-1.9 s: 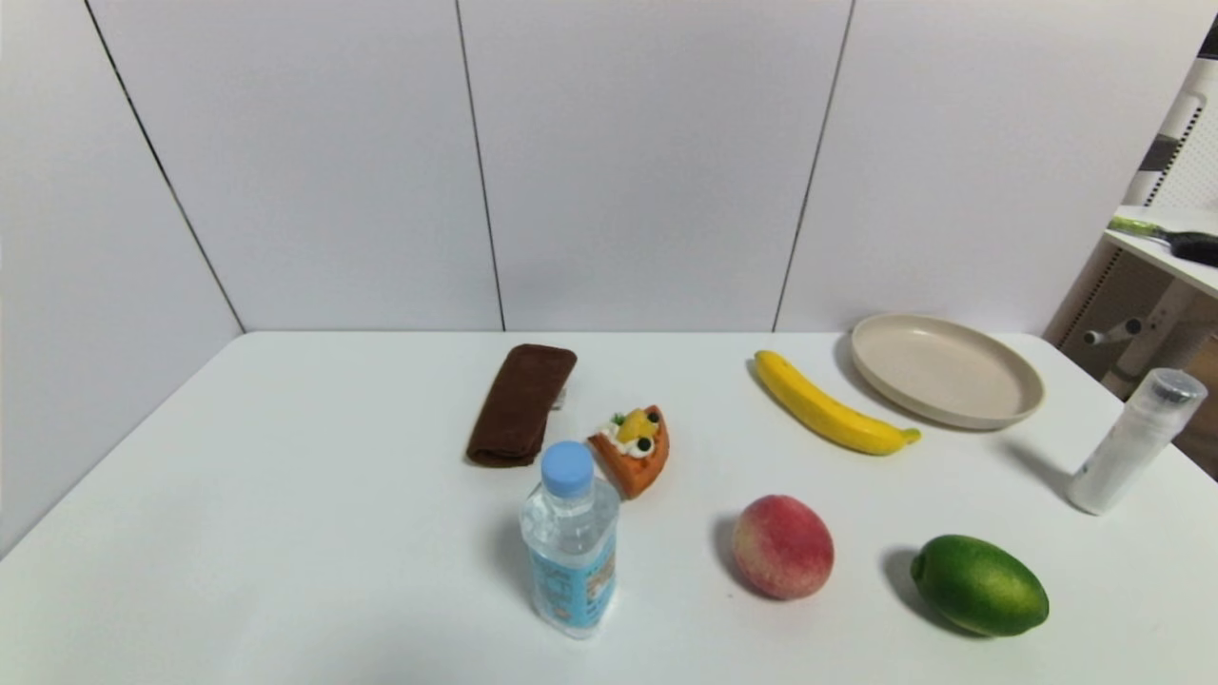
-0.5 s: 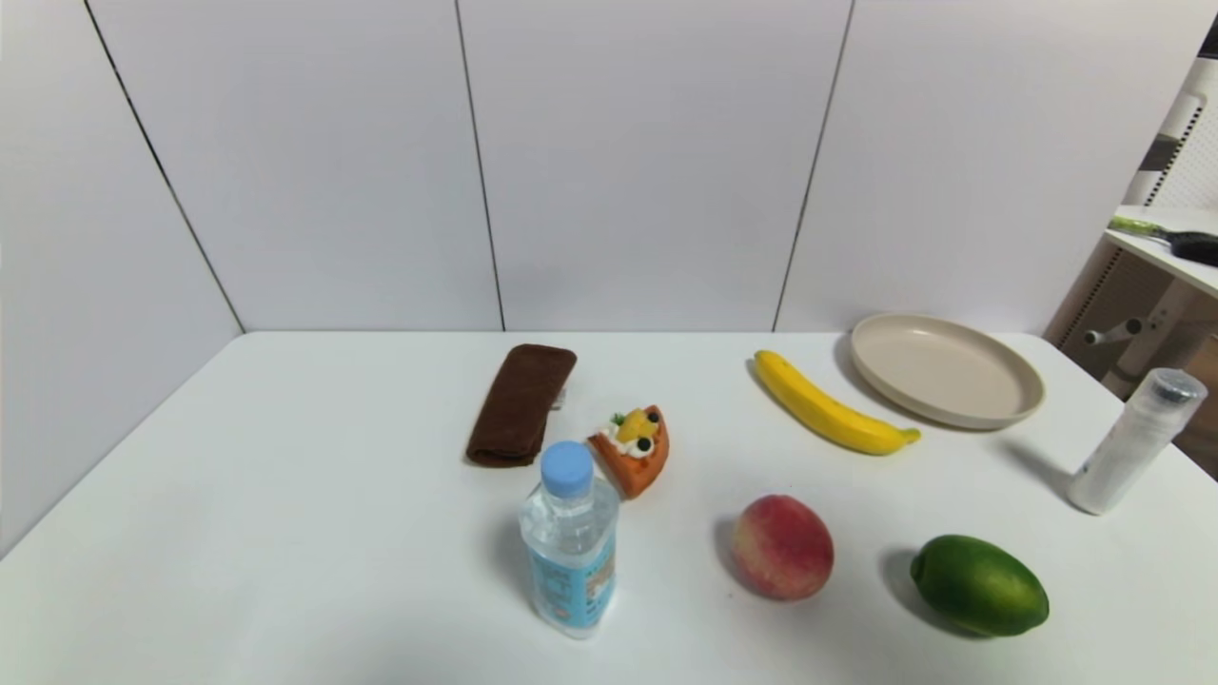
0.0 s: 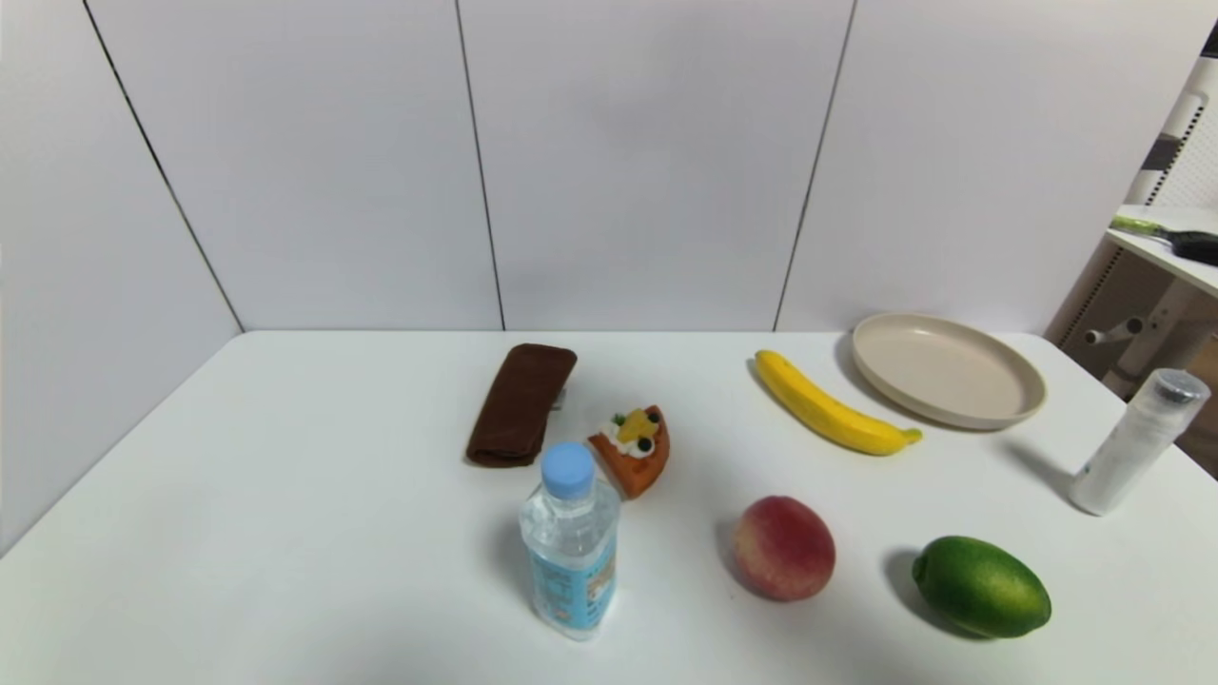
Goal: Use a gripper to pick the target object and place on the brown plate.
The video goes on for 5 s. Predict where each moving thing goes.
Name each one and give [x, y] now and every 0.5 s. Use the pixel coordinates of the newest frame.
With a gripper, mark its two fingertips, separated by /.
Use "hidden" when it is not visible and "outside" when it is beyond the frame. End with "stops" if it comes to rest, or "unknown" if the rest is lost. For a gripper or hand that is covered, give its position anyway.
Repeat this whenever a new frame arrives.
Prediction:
folded brown towel: [520, 405] [520, 405] [520, 405] [520, 405] [520, 405] [519, 406] [516, 407] [518, 405] [529, 394] [558, 301] [753, 199]
robot's right gripper: outside [476, 57]/[584, 36] [480, 262]/[577, 236] [495, 351]/[577, 324] [500, 380]/[575, 350] [500, 399]/[572, 369] [491, 420]/[559, 386] [513, 410]/[548, 392] [530, 392]/[534, 390] [549, 301]/[553, 299] [765, 170]/[768, 168]

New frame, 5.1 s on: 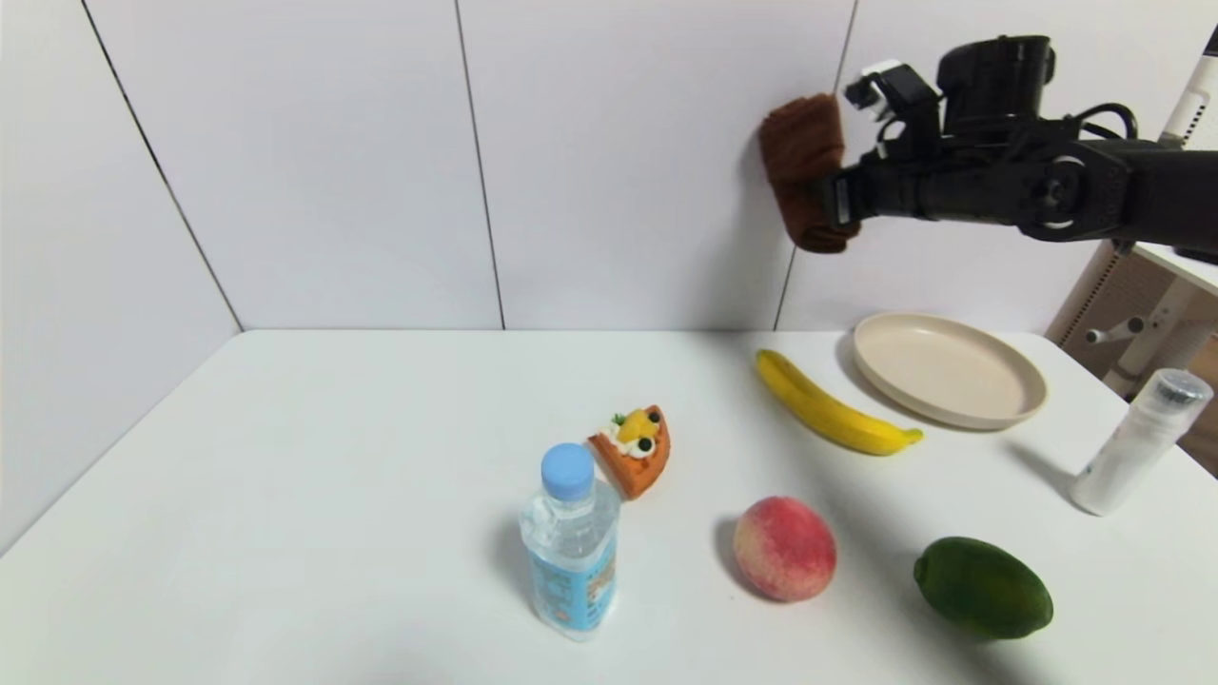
folded brown towel: [809, 171] [915, 240] [948, 297] [946, 348] [947, 360] stops
robot's right gripper: [827, 178]/[831, 177] [961, 251]/[965, 250] [982, 307]/[986, 305] [975, 336]/[990, 331] [957, 317]/[1013, 297] [978, 252]/[1060, 230] [1078, 490]/[1170, 441] outside/[1205, 652] outside stops

